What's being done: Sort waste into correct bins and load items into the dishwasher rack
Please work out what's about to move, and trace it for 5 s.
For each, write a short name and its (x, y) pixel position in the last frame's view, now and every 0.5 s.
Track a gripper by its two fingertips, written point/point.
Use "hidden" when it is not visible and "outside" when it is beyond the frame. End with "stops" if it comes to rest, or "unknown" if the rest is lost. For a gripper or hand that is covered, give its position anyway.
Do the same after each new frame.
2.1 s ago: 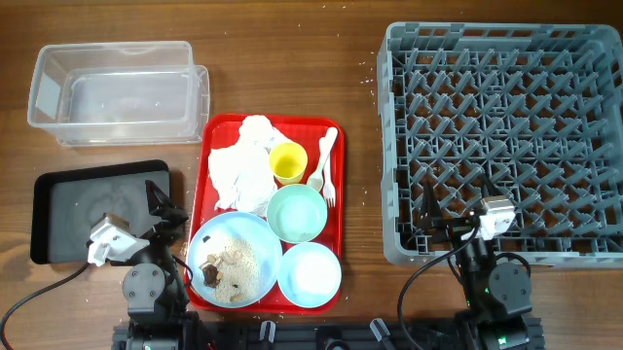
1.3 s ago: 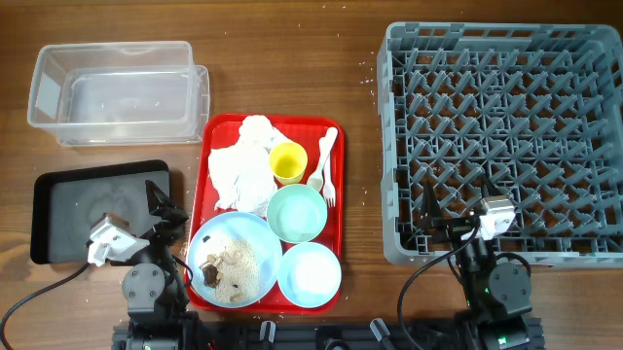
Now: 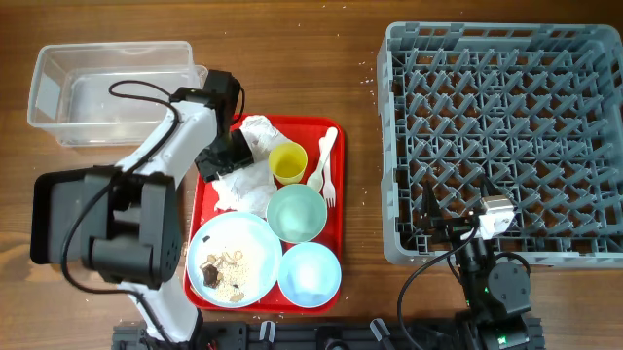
large crumpled white napkin: (241, 179) (240, 181) (200, 156) (154, 126) (108, 97) stops
small crumpled white napkin: (261, 133) (261, 135) (261, 138) (261, 141) (261, 144) (196, 123) (131, 103) (105, 94) (105, 94) hidden hidden
red candy wrapper: hidden hidden hidden hidden (249, 171) (252, 169) (256, 166) (258, 167) (214, 127) (143, 71) (138, 87)
robot's left gripper: (220, 178)/(243, 168) (232, 179)/(232, 179) (133, 54)/(133, 54) (124, 81)/(158, 50) (241, 139)/(271, 131) (203, 68)/(203, 68) (116, 98)/(144, 66) (231, 162)/(262, 146) (242, 152)/(242, 152) (96, 94)/(117, 63) (92, 200)/(129, 150)

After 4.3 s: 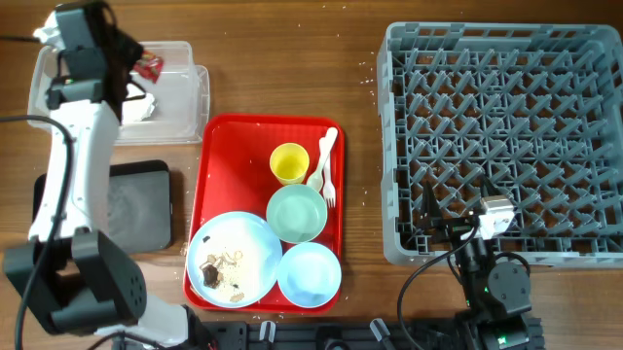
red candy wrapper: (145, 64) (140, 81) (135, 98) (131, 111) stops
yellow cup: (289, 163) (289, 163) (289, 163) (289, 163) (290, 156) (314, 120) (414, 89) (451, 77) (454, 86) (465, 97) (469, 98)
robot's left gripper: (117, 52)/(120, 48) (55, 142)/(88, 89) (87, 201)/(123, 150) (47, 228)/(70, 169) stops
robot's right gripper: (427, 182)/(479, 175) (427, 182)/(479, 175) (448, 202)/(454, 169) (249, 129)/(293, 101) (263, 169)/(282, 160) (348, 65)/(349, 65) (453, 59)/(453, 59) (465, 70)/(465, 70) (482, 85)/(484, 88) (465, 22)/(466, 23) (496, 82)/(496, 82)

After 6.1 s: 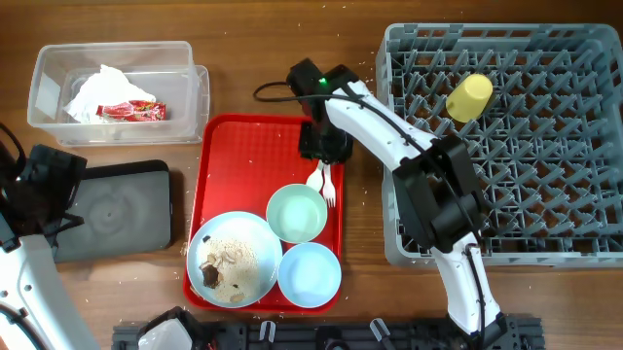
white plastic spoon: (321, 161) (332, 157) (421, 103) stops
white plastic fork: (327, 174) (330, 162) (418, 105) (443, 91) stops
mint green bowl: (297, 213) (290, 206) (289, 204) (289, 204) (289, 204) hidden (296, 160) (456, 128) (471, 135) (487, 157) (487, 163)
robot's right gripper: (314, 161)/(332, 163) (326, 162)/(329, 163) (412, 91)/(416, 91) (451, 67)/(459, 67) (297, 162)/(313, 158) (253, 199)/(268, 196) (268, 158)/(269, 158) (451, 115)/(451, 115) (478, 120)/(478, 121) (534, 125)/(544, 134) (509, 154)/(509, 154)

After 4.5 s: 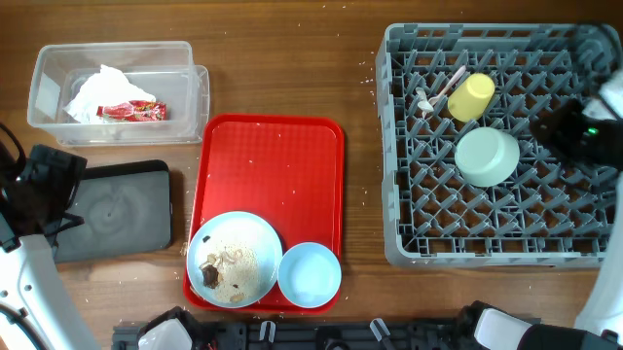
light blue bowl: (310, 275) (310, 275) (310, 275) (310, 275) (310, 275) (310, 275) (310, 275) (308, 236) (303, 212) (303, 208) (466, 82)
robot's right gripper: (534, 125)/(544, 134) (509, 154)/(509, 154) (375, 137)/(417, 136) (297, 230)/(341, 216) (262, 280)/(312, 272) (257, 269)/(302, 265) (276, 255)/(304, 255) (278, 229)/(296, 230) (271, 199)/(291, 196) (272, 212)/(280, 210) (437, 64)/(438, 64)

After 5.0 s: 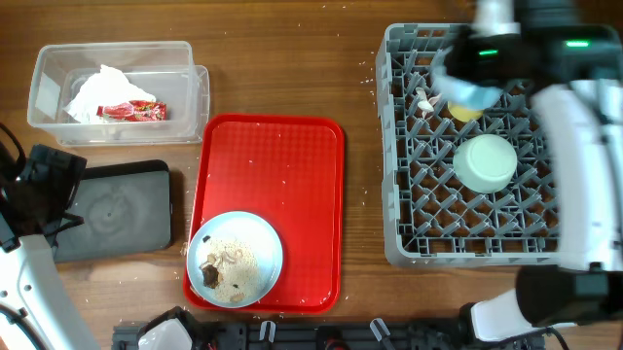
light blue bowl: (466, 82) (526, 76) (549, 115) (557, 131) (557, 130) (556, 130) (557, 130) (560, 135) stops
robot's left gripper: (47, 229)/(70, 169) (47, 229)/(70, 169) (47, 229)/(70, 169) (47, 229)/(70, 169) (47, 229)/(70, 169) (47, 229)/(70, 169) (47, 229)/(70, 169) (47, 229)/(70, 169) (47, 229)/(70, 169) (92, 224)/(109, 165) (210, 193)/(243, 164)
robot's right gripper: (437, 64)/(438, 64) (536, 59)/(536, 59) (586, 90)/(585, 98) (612, 53)/outside (581, 105)/(581, 105) (572, 125)/(572, 126) (583, 87)/(583, 87) (587, 139)/(587, 139) (497, 61)/(539, 92) (507, 59)/(554, 89) (507, 59)/(554, 89)

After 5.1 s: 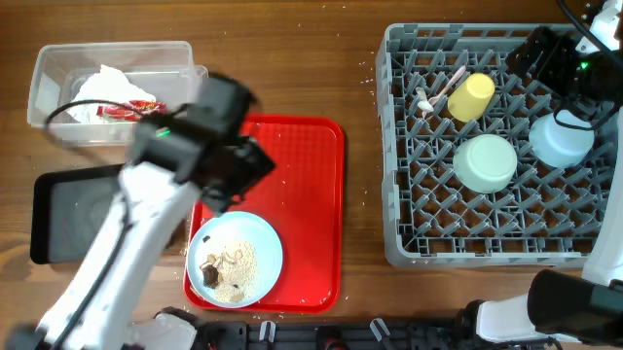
blue plate with food scraps: (235, 260) (235, 260) (235, 260) (235, 260) (234, 260) (233, 261) (233, 262) (229, 255) (226, 247) (218, 245) (209, 242)
robot's left gripper: (228, 196)/(261, 169) (248, 223)/(276, 199) (254, 224)/(280, 200) (255, 226)/(278, 203) (259, 230)/(275, 214) (266, 226)/(266, 226) (263, 228)/(263, 228) (261, 220)/(261, 220) (258, 213)/(258, 213) (254, 213)/(254, 213) (241, 202)/(241, 202)

